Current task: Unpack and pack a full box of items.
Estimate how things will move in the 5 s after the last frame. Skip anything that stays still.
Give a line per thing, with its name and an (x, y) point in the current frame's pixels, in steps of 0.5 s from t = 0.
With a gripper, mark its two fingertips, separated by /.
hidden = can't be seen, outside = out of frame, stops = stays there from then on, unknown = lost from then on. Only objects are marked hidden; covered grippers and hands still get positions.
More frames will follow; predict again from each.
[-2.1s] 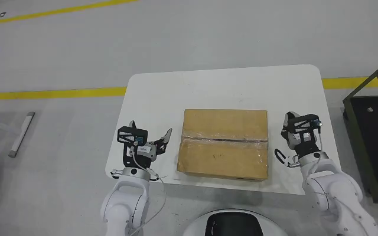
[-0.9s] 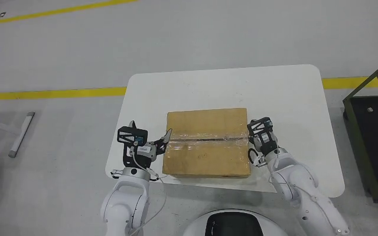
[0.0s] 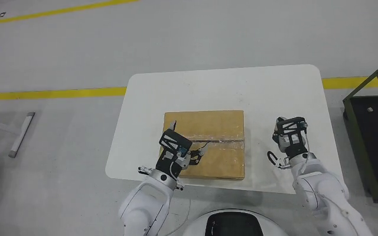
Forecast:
clear packing tape strip: (203, 141) (203, 141) (203, 141) (203, 141) (202, 141) (196, 138) (179, 128) (162, 123) (146, 126) (130, 129) (132, 130)
robot's left gripper: (171, 121)/(211, 144) (171, 121)/(211, 144) (209, 134)/(244, 163) (206, 127)/(237, 154) (211, 130)/(231, 151) (217, 134)/(221, 138) (204, 123)/(204, 123) (145, 111)/(145, 111) (113, 118)/(113, 118) (97, 121)/(97, 121) (67, 133)/(109, 126)
robot's right gripper: (275, 119)/(276, 119) (280, 121)/(281, 121) (282, 120)/(283, 120) (284, 120)/(284, 120) (282, 120)/(282, 120) (282, 121)/(282, 120) (281, 117)/(281, 117) (268, 110)/(268, 110) (256, 116)/(256, 116) (256, 118)/(257, 118) (259, 118)/(260, 118)

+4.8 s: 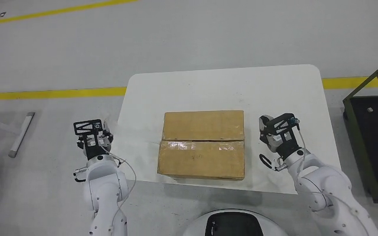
cardboard box: (203, 145) (203, 145) (203, 145) (203, 145) (203, 145) (203, 145) (202, 140) (204, 137) (212, 143) stops
clear packing tape strip: (128, 130) (138, 131) (146, 134) (151, 137) (152, 138) (152, 138) (152, 139) (153, 140) (159, 141) stops
robot's left gripper: (77, 128)/(107, 124) (50, 138)/(97, 127) (78, 125)/(125, 123) (172, 123)/(209, 143) (174, 124)/(210, 144) (176, 122)/(206, 145) (181, 115)/(202, 133) (198, 121)/(198, 121) (207, 122)/(208, 123) (191, 77)/(215, 104) (189, 72)/(204, 102)
robot's right gripper: (258, 119)/(258, 118) (260, 118)/(260, 117) (263, 116)/(263, 116) (273, 117)/(274, 117) (272, 120)/(272, 120) (272, 120)/(272, 120) (272, 120)/(273, 120) (273, 119)/(273, 119) (281, 115)/(282, 115) stops

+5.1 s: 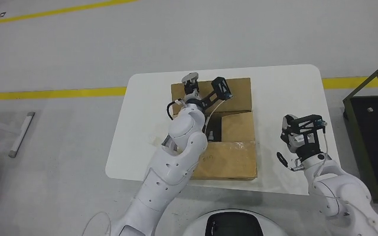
robot's left gripper: (189, 72)/(205, 102) (177, 82)/(205, 108) (143, 116)/(181, 133) (136, 117)/(175, 134) (138, 116)/(176, 133) stops
robot's right gripper: (282, 117)/(283, 117) (276, 117)/(276, 117) (252, 137)/(260, 129) (241, 146)/(256, 132) (241, 145)/(253, 132) (232, 152)/(245, 137) (234, 153)/(242, 143) (234, 169)/(249, 143) (235, 158)/(241, 149) (238, 154)/(238, 154) (238, 154)/(238, 154)

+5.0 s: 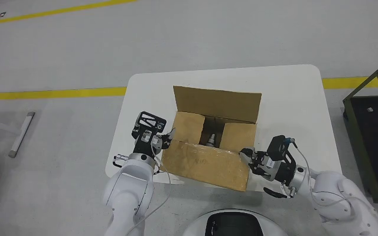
cardboard box: (213, 145) (213, 145) (214, 147) (214, 147) (217, 150) (217, 151) (217, 149) (217, 146) (216, 139) (216, 133) (216, 133)
white spray bottle: (209, 148) (209, 148) (209, 151) (209, 152) (212, 154) (212, 156) (213, 154) (213, 152) (214, 145) (214, 140) (214, 140)
robot's left gripper: (137, 115)/(176, 131) (137, 115)/(176, 131) (137, 115)/(176, 131) (138, 114)/(177, 130) (136, 114)/(175, 130) (136, 112)/(175, 128) (136, 113)/(175, 128) (136, 112)/(176, 128) (138, 110)/(178, 126) (150, 107)/(189, 129) (167, 111)/(200, 140)
robot's right gripper: (238, 154)/(238, 154) (233, 163)/(242, 147) (237, 161)/(237, 160) (235, 165)/(235, 165) (233, 180)/(234, 173) (232, 186)/(233, 174) (229, 180)/(229, 179) (234, 165)/(234, 165) (246, 135)/(246, 135) (248, 142)/(248, 142) (250, 148)/(250, 147)

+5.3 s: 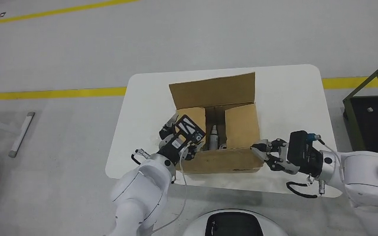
cardboard box: (216, 133) (216, 133) (216, 134) (216, 135) (216, 136) (214, 137) (210, 139) (210, 139) (210, 139) (218, 137) (231, 135)
white spray bottle: (214, 140) (213, 140) (213, 140) (213, 140) (213, 140) (212, 140) (209, 141) (209, 141) (209, 141) (214, 140) (224, 139)
small tape roll: (224, 149) (224, 148) (224, 148) (224, 148) (224, 148) (222, 149) (219, 150) (219, 150) (219, 150) (225, 149) (234, 147)
robot's left gripper: (170, 114)/(203, 145) (174, 118)/(205, 151) (183, 128)/(211, 164) (176, 122)/(206, 158) (178, 117)/(211, 150) (178, 118)/(211, 150) (181, 123)/(213, 153) (184, 124)/(213, 151) (183, 127)/(212, 151) (189, 134)/(192, 136) (199, 127)/(199, 127)
robot's right gripper: (249, 148)/(249, 148) (251, 154)/(256, 137) (256, 144)/(260, 133) (241, 167)/(241, 167) (248, 155)/(248, 155) (264, 144)/(264, 144) (253, 150)/(254, 149) (259, 145)/(260, 145) (259, 144)/(259, 144) (260, 144)/(260, 144) (268, 138)/(268, 138)

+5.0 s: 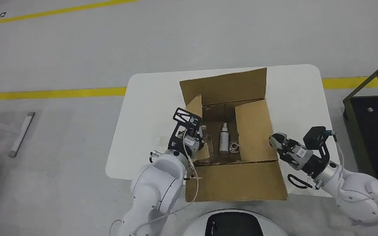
cardboard box: (231, 135) (239, 134) (237, 134) (232, 134) (217, 136) (217, 136) (217, 136) (217, 136) (215, 137) stops
white spray bottle: (224, 139) (233, 137) (232, 137) (229, 138) (216, 139) stops
small tape roll: (234, 147) (243, 146) (243, 146) (238, 146) (225, 148) hidden hidden hidden hidden hidden hidden
clear plastic bottle: (206, 146) (219, 145) (209, 146) (207, 145) (194, 143) (194, 143) (194, 143) (194, 143) (192, 143) stops
small blue and white item: hidden (217, 149) (217, 149) (213, 149) (200, 147) hidden hidden hidden hidden hidden hidden
robot's left gripper: (199, 127)/(199, 127) (167, 119)/(197, 129) (142, 119)/(179, 131) (136, 120)/(173, 129) (141, 103)/(186, 116) (213, 129)/(248, 147) (210, 131)/(245, 147) (217, 140)/(246, 141) (224, 145)/(249, 140) (234, 134)/(262, 133) (254, 132)/(288, 140)
robot's right gripper: (268, 138)/(268, 138) (271, 136)/(271, 135) (301, 128)/(301, 128) (273, 139)/(274, 139) (260, 144)/(260, 144) (274, 143)/(274, 143) (270, 143)/(270, 143) (262, 145)/(263, 145) (254, 147)/(255, 147) (256, 142)/(259, 140) (292, 134)/(311, 129)

